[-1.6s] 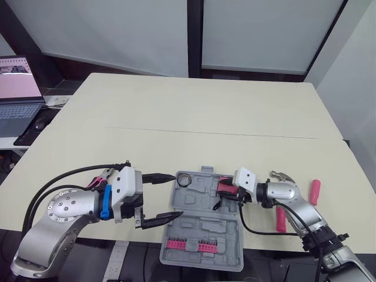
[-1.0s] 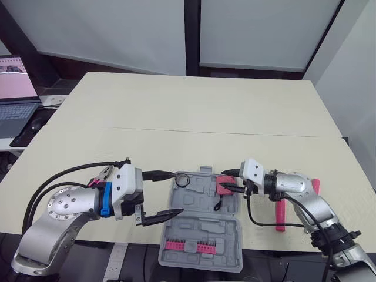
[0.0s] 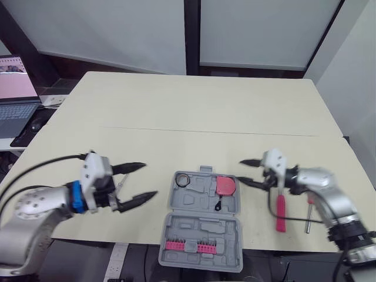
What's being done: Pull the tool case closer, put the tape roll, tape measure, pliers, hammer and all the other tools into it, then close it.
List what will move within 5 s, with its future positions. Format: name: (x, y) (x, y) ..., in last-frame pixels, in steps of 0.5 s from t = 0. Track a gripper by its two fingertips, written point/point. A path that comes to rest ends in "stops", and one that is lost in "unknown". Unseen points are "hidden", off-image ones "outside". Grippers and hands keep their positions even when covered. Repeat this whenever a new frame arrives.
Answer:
grey tool case: (203, 221) (201, 220) (198, 220) (196, 220) (199, 220) (196, 220) stops
pink tape measure: (226, 186) (223, 186) (220, 185) (218, 185) (221, 186) (217, 185) stops
black tape roll: (183, 180) (180, 180) (177, 180) (175, 181) (179, 180) (174, 181) (174, 181) (176, 180) (177, 180) (175, 180) hidden
pink and black pliers: hidden hidden (85, 193) (82, 194) (87, 190) (81, 194) (81, 194) (86, 184) (124, 171) (171, 173) (174, 173)
clear tester screwdriver: (119, 187) (115, 189) (112, 191) (109, 192) (113, 188) (108, 192) stops
pink-handled hammer: (281, 200) (278, 198) (275, 196) (273, 195) (276, 198) (272, 196) (272, 196) (274, 196) (275, 196) (272, 195) (272, 194)
left gripper: (147, 164)/(158, 192) (71, 167)/(90, 182) (8, 179)/(34, 185) (2, 217)/(31, 225) (23, 205)/(51, 213) (70, 184)/(90, 192) (78, 185)/(94, 190) (89, 175)/(98, 183) (131, 162)/(134, 176) (180, 166)/(178, 181) (184, 165)/(183, 179)
right gripper: (239, 162)/(236, 177) (300, 156)/(287, 170) (324, 143)/(307, 158) (220, 112)/(215, 140) (199, 120)/(196, 151) (207, 118)/(201, 148) (209, 119)/(202, 150) (213, 124)/(206, 153) (208, 139)/(206, 167) (193, 155)/(193, 181) (188, 162)/(188, 180)

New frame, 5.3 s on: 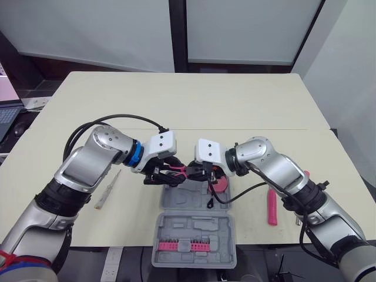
pink and black pliers: (175, 173) (194, 183) (191, 190) (187, 196) stops
left gripper: (185, 166)/(184, 179) (151, 162)/(152, 192) (149, 169)/(149, 200) (148, 176)/(146, 209) (148, 178)/(146, 212) (150, 177)/(148, 211) (142, 174)/(142, 206) (90, 162)/(101, 185) (47, 157)/(67, 172) (53, 168)/(71, 179) (111, 192)/(119, 198)
right gripper: (187, 167)/(187, 176) (209, 179)/(207, 187) (204, 186)/(203, 194) (200, 193)/(200, 201) (196, 195)/(197, 203) (191, 192)/(195, 201) (201, 184)/(205, 195) (268, 154)/(262, 171) (320, 143)/(307, 162) (320, 164)/(307, 178) (275, 188)/(269, 196)

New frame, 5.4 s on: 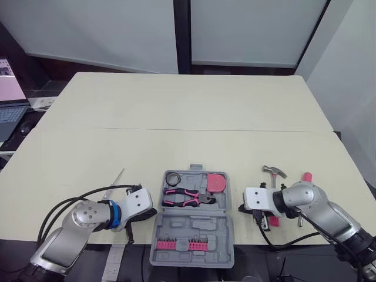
grey tool case: (194, 217) (194, 216) (195, 202) (196, 192) (196, 189) (196, 188) (195, 187) (194, 188) (192, 188) (195, 188) (195, 188)
pink tape measure: (216, 183) (217, 182) (217, 172) (217, 165) (216, 163) (217, 161) (215, 161) (215, 160) (213, 160) (216, 161) (216, 161)
black tape roll: (173, 179) (174, 178) (177, 167) (178, 160) (177, 158) (178, 157) (177, 156) (176, 157) (173, 157) (176, 157) (177, 157)
pink and black pliers: (188, 198) (189, 197) (190, 184) (191, 176) (190, 174) (190, 172) (189, 172) (189, 172) (186, 173) (189, 172) (189, 172)
left gripper: (157, 211)/(157, 213) (164, 207)/(164, 209) (167, 193)/(167, 195) (169, 183)/(169, 185) (170, 181)/(170, 183) (170, 180)/(170, 182) (151, 166)/(155, 173) (68, 154)/(86, 165) (38, 162)/(62, 172) (39, 203)/(66, 210) (70, 192)/(94, 198)
right gripper: (239, 207)/(239, 210) (226, 208)/(226, 210) (223, 197)/(223, 199) (223, 188)/(223, 189) (222, 184)/(222, 186) (222, 183)/(222, 185) (240, 166)/(239, 170) (312, 145)/(300, 160) (329, 144)/(313, 160) (240, 134)/(236, 159) (208, 136)/(206, 164)

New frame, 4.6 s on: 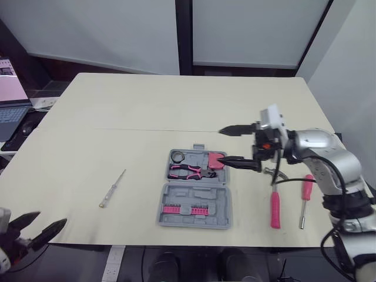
clear tester screwdriver: (112, 189) (111, 189) (113, 188) (113, 188) (110, 190) (152, 184) (180, 182) (184, 186) (189, 189) stops
left gripper: (41, 212)/(67, 219) (77, 187)/(101, 193) (102, 186)/(124, 192) (112, 185)/(120, 188) (113, 188)/(116, 190) (152, 182)/(154, 188) (179, 180)/(179, 187) (185, 184)/(184, 189) (191, 187)/(190, 190) (193, 182)/(192, 190) (192, 187)/(192, 189)
right gripper: (218, 132)/(216, 159) (206, 137)/(203, 165) (213, 137)/(209, 165) (212, 138)/(208, 166) (214, 140)/(210, 169) (223, 150)/(221, 179) (230, 157)/(228, 186) stops

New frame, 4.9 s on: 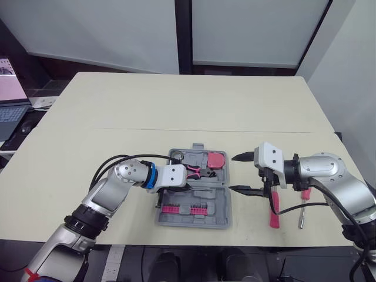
pink-handled hammer: (274, 196) (275, 197) (276, 197) (275, 196) (274, 196) (274, 196) (274, 196) (275, 197) (267, 206) (260, 210) (258, 209)
left gripper: (192, 187)/(192, 189) (192, 187)/(192, 189) (187, 177)/(187, 179) (117, 171)/(129, 179) (78, 164)/(98, 178) (165, 150)/(174, 179) (194, 153)/(200, 188) (196, 155)/(203, 189) (194, 163)/(201, 198) (191, 168)/(198, 203) (191, 174)/(197, 210)
right gripper: (231, 159)/(228, 187) (233, 161)/(230, 188) (250, 153)/(245, 179) (306, 155)/(294, 174) (342, 159)/(324, 173) (301, 173)/(284, 183) (281, 181)/(265, 188) (275, 185)/(268, 188) (264, 194)/(258, 196) (264, 193)/(255, 196) (257, 183)/(263, 199)

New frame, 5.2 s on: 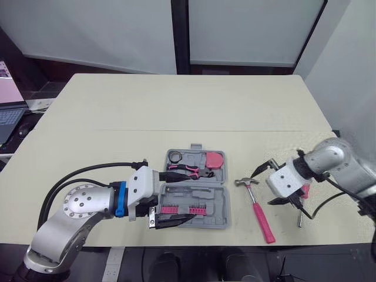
pink-handled hammer: (257, 209) (257, 209) (258, 209) (258, 207) (262, 192) (260, 184) (264, 187) stops
left gripper: (192, 177)/(197, 214) (188, 180)/(195, 216) (187, 179)/(194, 215) (188, 178)/(194, 214) (186, 171)/(193, 206) (189, 171)/(196, 207) (192, 171)/(199, 208) (194, 170)/(201, 208) (194, 168)/(200, 205) stops
right gripper: (250, 177)/(267, 203) (247, 187)/(263, 195) (250, 193)/(257, 197) (254, 194)/(258, 196) (262, 189)/(264, 193) (264, 187)/(262, 190) (269, 190)/(263, 193) (273, 189)/(256, 194) (266, 187)/(256, 192) (266, 192)/(256, 195) (266, 192)/(255, 194)

